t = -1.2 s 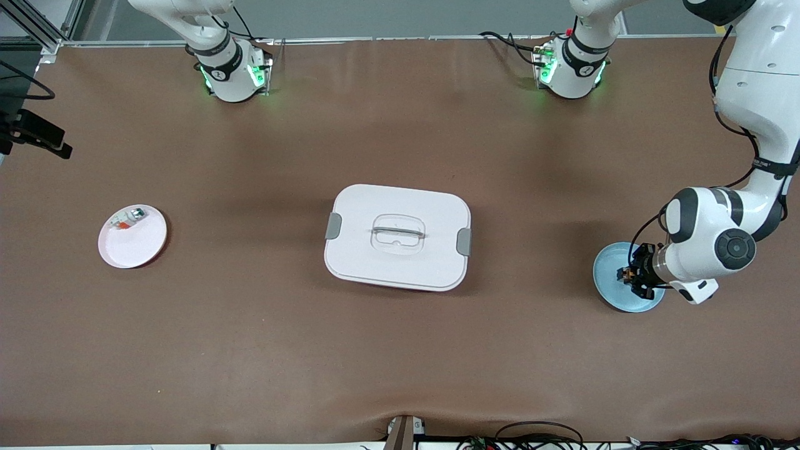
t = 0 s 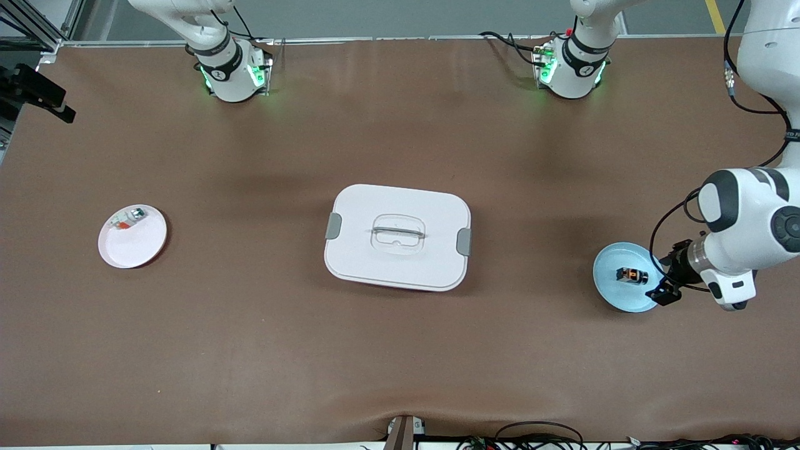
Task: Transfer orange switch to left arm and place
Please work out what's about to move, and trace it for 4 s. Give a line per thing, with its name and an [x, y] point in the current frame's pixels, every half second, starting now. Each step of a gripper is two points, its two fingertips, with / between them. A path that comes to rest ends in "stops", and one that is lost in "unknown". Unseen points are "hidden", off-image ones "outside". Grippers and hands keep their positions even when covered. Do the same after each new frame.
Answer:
robot's left gripper: [651, 294]/[663, 264] [652, 281]/[683, 270] [689, 274]/[727, 266] [714, 252]/[757, 243] [727, 229]/[774, 220] [711, 219]/[760, 212] [704, 198]/[756, 193] [713, 170]/[766, 164] [711, 159]/[765, 153]

